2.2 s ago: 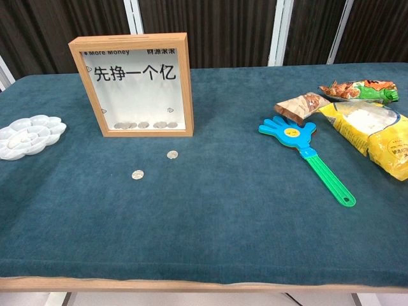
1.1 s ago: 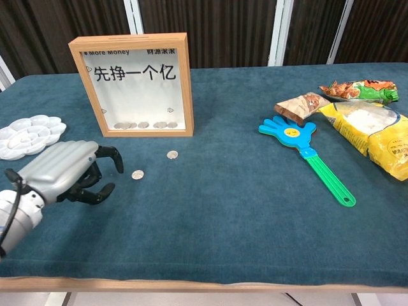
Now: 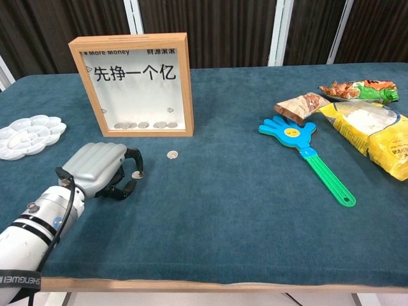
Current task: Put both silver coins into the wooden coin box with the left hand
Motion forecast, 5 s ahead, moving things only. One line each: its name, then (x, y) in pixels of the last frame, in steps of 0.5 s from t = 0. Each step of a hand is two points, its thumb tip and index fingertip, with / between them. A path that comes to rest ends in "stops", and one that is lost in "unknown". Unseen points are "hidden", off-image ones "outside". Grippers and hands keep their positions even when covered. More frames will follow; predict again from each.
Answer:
silver coin: (138, 175) (136, 173) (131, 173) (129, 171) (128, 164) (124, 94) (119, 14) (120, 17) (123, 27) (125, 32) (126, 33)
left robot hand: (135, 181)/(141, 173) (133, 177)/(137, 171) (130, 174)/(133, 170) (129, 172)/(130, 168) (128, 165)/(129, 161) (123, 97)/(125, 90) (118, 19)/(121, 10) (119, 22)/(121, 12) (120, 31)/(125, 22) (122, 37)/(127, 27) (122, 38)/(128, 29)

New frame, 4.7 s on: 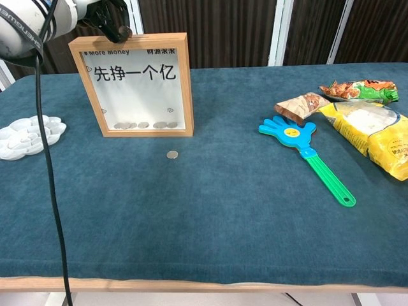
silver coin: (126, 32) (126, 34) (143, 90) (154, 126) (154, 126) hidden hidden hidden hidden hidden hidden
left robot hand: (122, 38)/(127, 28) (121, 38)/(128, 29) (130, 40)/(138, 29) (132, 87)/(142, 74) (148, 150)/(155, 139) (168, 160)/(174, 151) (173, 157)/(178, 149) (170, 159)/(175, 152) (169, 158)/(173, 152) stops

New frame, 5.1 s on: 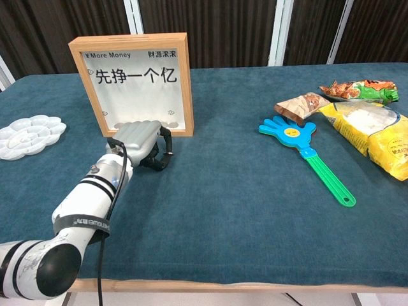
silver coin: (168, 154) (168, 152) (169, 152) (171, 124) (144, 54) (118, 8) (118, 24) (124, 31) (126, 34) (137, 67) (147, 125)
left robot hand: (168, 156)/(170, 151) (168, 153)/(169, 149) (168, 153)/(169, 149) (169, 125)/(170, 120) (141, 55)/(142, 49) (114, 10)/(117, 3) (115, 26)/(117, 18) (120, 34)/(122, 25) (122, 38)/(126, 29) (120, 39)/(129, 32) (107, 28)/(119, 3)

